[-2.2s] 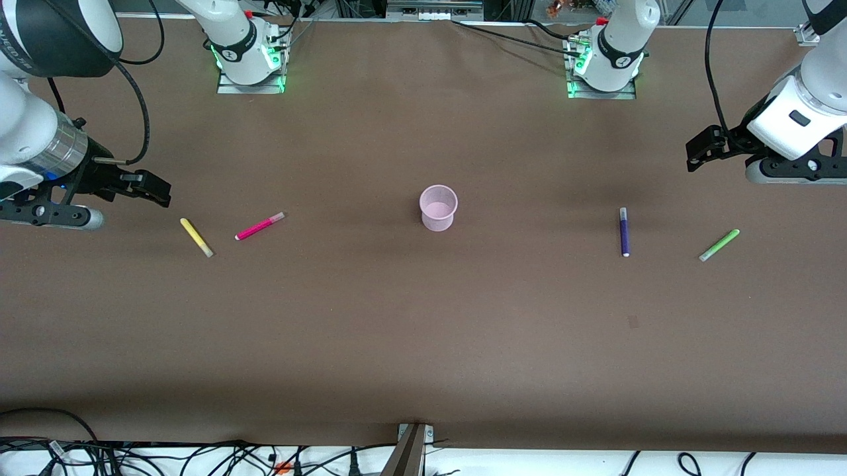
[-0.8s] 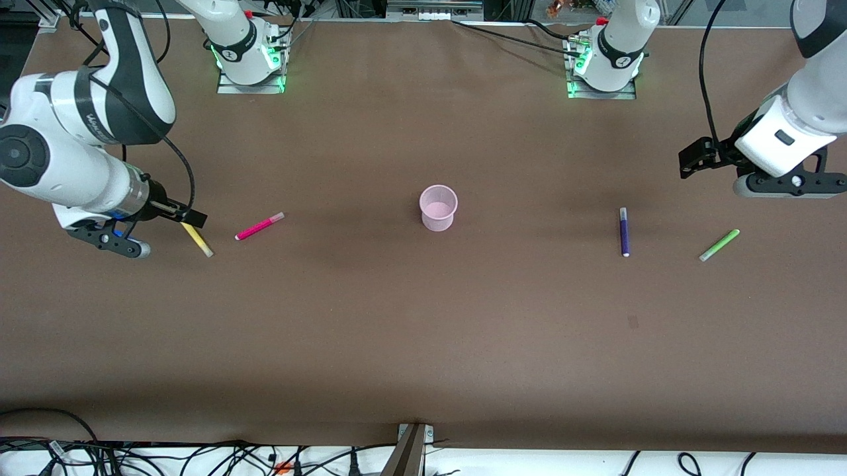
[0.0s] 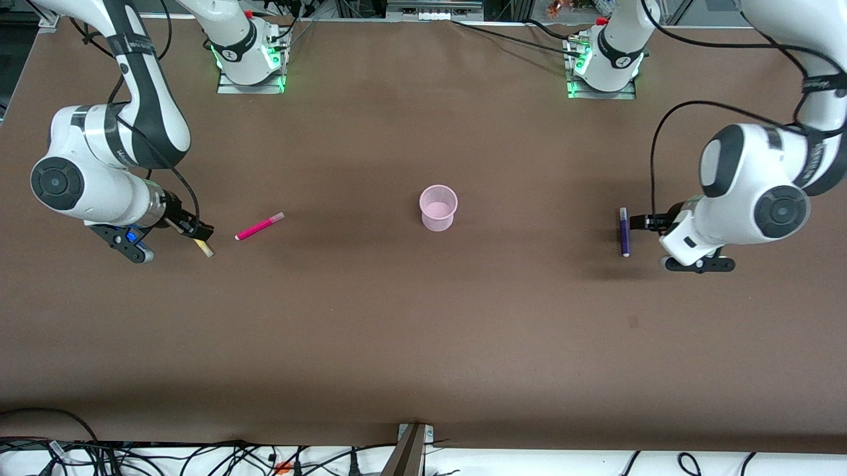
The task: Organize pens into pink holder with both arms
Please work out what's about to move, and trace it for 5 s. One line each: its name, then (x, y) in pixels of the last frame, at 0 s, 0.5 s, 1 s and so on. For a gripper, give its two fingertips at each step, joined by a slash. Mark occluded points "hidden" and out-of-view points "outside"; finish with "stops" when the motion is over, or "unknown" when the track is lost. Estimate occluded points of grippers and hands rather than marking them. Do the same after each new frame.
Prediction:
pink pen: (259, 226) (259, 226) (259, 226) (259, 226) (260, 225) (262, 223) (260, 217) (253, 210) (252, 210) (255, 209) (263, 206)
purple pen: (623, 231) (623, 231) (623, 231) (627, 231) (621, 229) (581, 223) (510, 210) (451, 195) (427, 193) (431, 203) (439, 209)
robot's left gripper: (636, 223)/(676, 223) (612, 239)/(647, 243) (613, 245)/(635, 249) (624, 248)/(630, 249) (620, 248)/(626, 250) (574, 237)/(579, 241) (501, 215)/(505, 221) (437, 196)/(441, 203) (412, 195)/(415, 201) (414, 204)/(418, 212) (412, 186)/(430, 218)
robot's right gripper: (179, 206)/(208, 229) (198, 212)/(220, 239) (217, 221)/(235, 247) (230, 220)/(247, 246) (238, 227)/(249, 245) (243, 234)/(246, 239) (241, 228)/(245, 233) (228, 223)/(233, 229) stops

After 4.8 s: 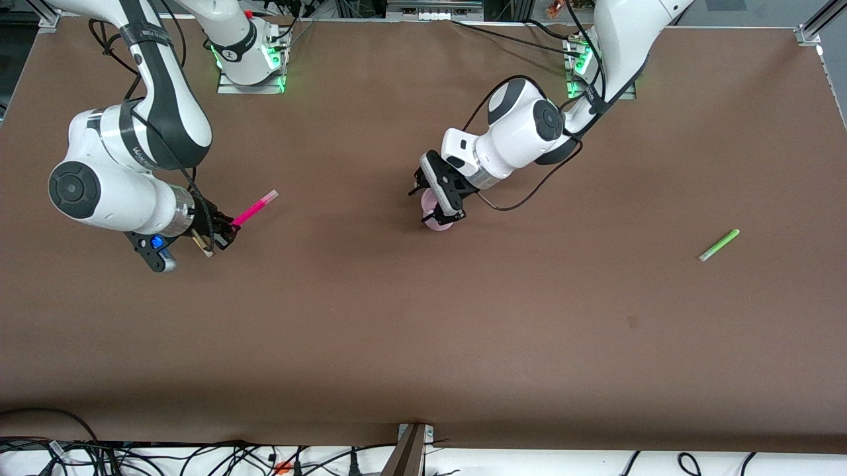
pink pen: (254, 209) (287, 198) (353, 183) (410, 194) (415, 193) (421, 191) (425, 190) (424, 194) (437, 205) stops
robot's left gripper: (412, 196)/(423, 218) (451, 178)/(475, 211) (548, 193)/(582, 217) (613, 192)/(660, 205) (653, 188)/(705, 197) (668, 190)/(721, 199) (671, 189)/(725, 197) (702, 192)/(757, 193) (705, 173)/(758, 173) (702, 166)/(756, 166) (700, 164)/(754, 165)
robot's right gripper: (231, 223)/(236, 229) (261, 210)/(265, 217) (324, 193)/(329, 200) (386, 207)/(390, 213) (408, 203)/(412, 209) (409, 198)/(413, 204) (411, 197)/(416, 203) (409, 200)/(414, 206) (401, 194)/(419, 214) (361, 189)/(391, 219) (202, 181)/(247, 205)

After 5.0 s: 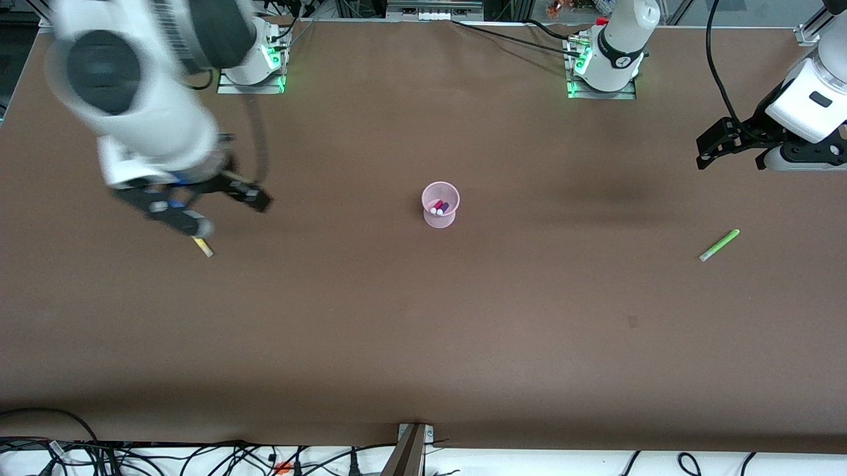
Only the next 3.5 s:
robot's left gripper: (700, 164)/(754, 165) (699, 159)/(752, 160) (695, 161)/(748, 162) (695, 159)/(749, 161) (689, 158)/(743, 160) (683, 157)/(737, 160) stops
robot's right gripper: (213, 181)/(257, 205) (107, 186)/(158, 194) (125, 209)/(170, 213) (109, 204)/(155, 207) stops

